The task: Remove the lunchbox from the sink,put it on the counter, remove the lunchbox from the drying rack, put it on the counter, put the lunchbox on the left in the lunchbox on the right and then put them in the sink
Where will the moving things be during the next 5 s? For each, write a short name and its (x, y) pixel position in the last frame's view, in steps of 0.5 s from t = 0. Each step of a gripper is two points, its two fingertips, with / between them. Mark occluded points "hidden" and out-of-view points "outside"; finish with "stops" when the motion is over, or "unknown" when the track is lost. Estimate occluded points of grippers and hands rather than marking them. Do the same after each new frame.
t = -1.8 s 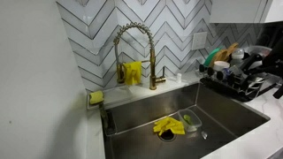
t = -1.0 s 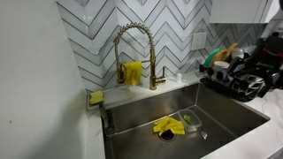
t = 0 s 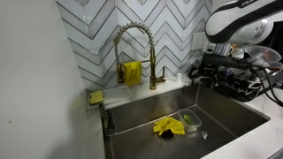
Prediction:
clear plastic lunchbox: (190, 120) (190, 120) (190, 120) (190, 120) (190, 120) (190, 120) (190, 120) (190, 121) (196, 117) (202, 112) (213, 108)
green plastic spoon: (188, 120) (188, 120) (188, 120) (188, 120) (188, 120) (188, 120) (188, 120) (187, 121) (194, 118) (202, 114) (213, 110)
gripper: (211, 90)/(192, 87) (210, 93)/(192, 91) (199, 100)/(185, 101) (196, 101)/(182, 102) (190, 109)/(177, 111) (186, 113)/(174, 114) (184, 116)/(175, 117) (181, 118)/(178, 118) (182, 117)/(181, 117) (188, 111)/(187, 111) (198, 97)/(197, 98)

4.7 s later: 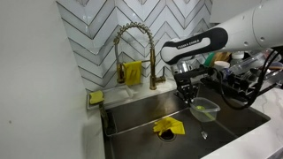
clear plastic lunchbox: (205, 110) (217, 107) (229, 103) (241, 102) (251, 108) (261, 115) (269, 120) (271, 121) (273, 121) (276, 123) (277, 124)
green plastic spoon: (205, 112) (217, 110) (228, 107) (240, 106) (248, 111) (257, 116) (264, 119) (267, 119) (270, 119) (274, 122) (276, 124)
gripper: (191, 107)/(190, 107) (197, 97)/(196, 97) (204, 98)/(203, 99) (225, 100)/(224, 101) (235, 108)/(234, 109) (245, 111)/(243, 112) (255, 114)/(253, 115) (256, 112)/(255, 113) (260, 114)/(259, 115) (265, 117)/(264, 117) (269, 118)/(264, 121)

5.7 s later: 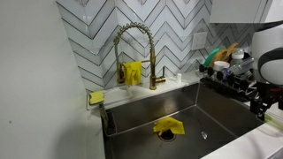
clear plastic lunchbox: (248, 64) (248, 64) (248, 64) (248, 64) (248, 64) (248, 64) (248, 64) (248, 64) (249, 64) (251, 59) (256, 57)
gripper: (281, 109)/(262, 119) outside/(264, 111) (277, 83)/(250, 88) outside/(259, 60) outside/(267, 53) outside/(257, 54) (268, 55)/(246, 56) (263, 59)/(254, 59) (265, 57)/(263, 57) (268, 52)/(266, 52) (279, 52)/(276, 52)

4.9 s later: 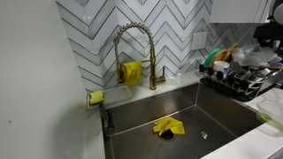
clear plastic lunchbox: (256, 57) (259, 57) hidden hidden hidden hidden (272, 105) (272, 104) (271, 103) stops
round clear plastic lid: (260, 55) (259, 56) (258, 59) (257, 61) stops
gripper: (277, 52)/(274, 52) (281, 53)/(278, 52) outside outside outside outside outside outside outside outside outside

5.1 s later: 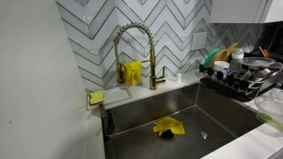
clear plastic lunchbox: (273, 118) (273, 118) (273, 116) (273, 114) (272, 112) (270, 105) (270, 98) (273, 91) (280, 82) hidden hidden
green plastic spoon: (271, 121) (271, 121) (271, 119) (271, 117) (270, 115) (268, 110) (268, 103) (275, 91) (281, 83) hidden hidden
clear plastic lunchbox: (271, 102) (271, 102) (271, 102) (271, 103) (272, 104) (272, 102) (272, 101) (274, 101) (274, 101) (277, 101) (279, 101)

